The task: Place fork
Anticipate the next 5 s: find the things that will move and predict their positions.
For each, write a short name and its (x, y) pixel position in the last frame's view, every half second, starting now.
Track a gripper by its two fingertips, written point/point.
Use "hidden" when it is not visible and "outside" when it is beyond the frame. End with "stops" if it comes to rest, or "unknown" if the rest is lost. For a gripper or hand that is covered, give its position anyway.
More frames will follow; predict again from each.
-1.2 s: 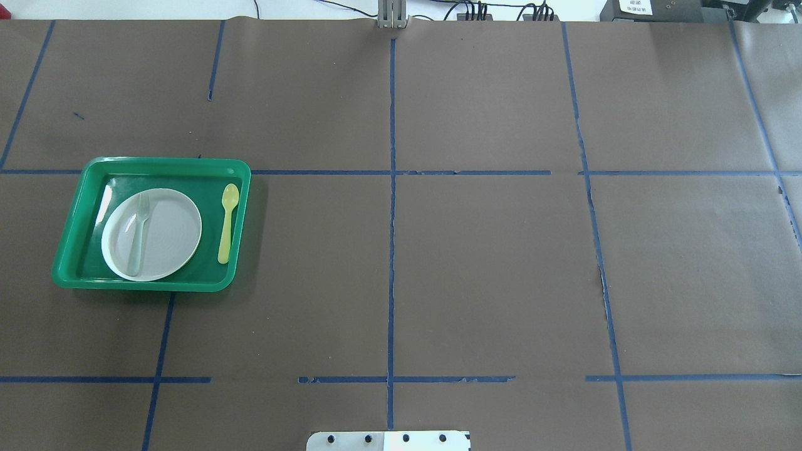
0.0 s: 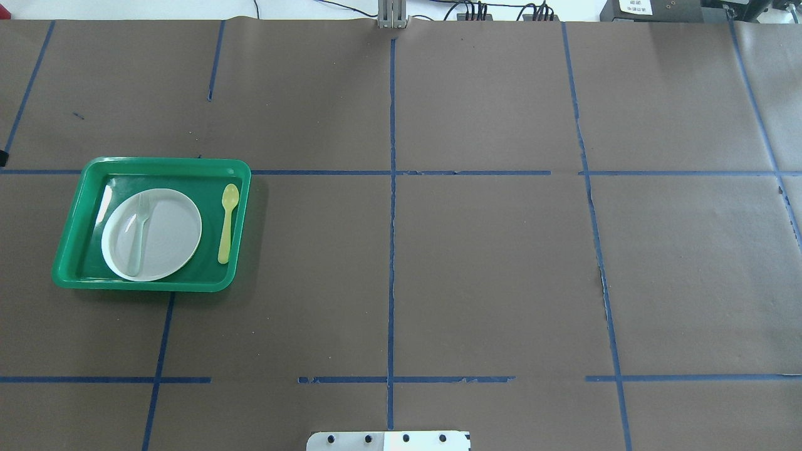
pale plastic fork: (139, 233) (139, 233) (139, 233) (139, 233) (139, 233) (140, 233) (142, 234) (140, 232) (133, 229) (97, 224) (84, 225)
robot's left gripper: outside/(7, 161) (77, 191)/(129, 193) (109, 215)/(156, 215) (119, 232)/(164, 233) (124, 235)/(165, 237) (132, 237)/(157, 238) (135, 238)/(154, 239) (141, 235)/(149, 235) (114, 229)/(122, 229) (86, 224)/(94, 225) (82, 225)/(90, 226)

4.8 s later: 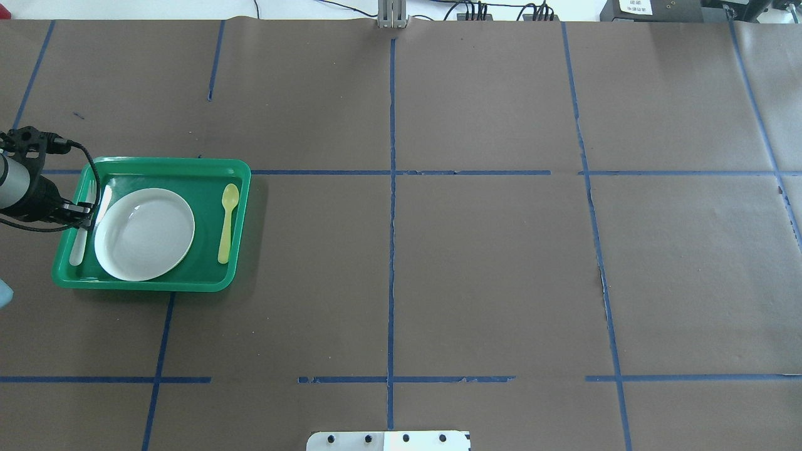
robot's left gripper: (83, 225)/(91, 226) (81, 226)/(89, 227) (71, 222)/(99, 226) (32, 176)/(81, 183) outside outside outside outside stops

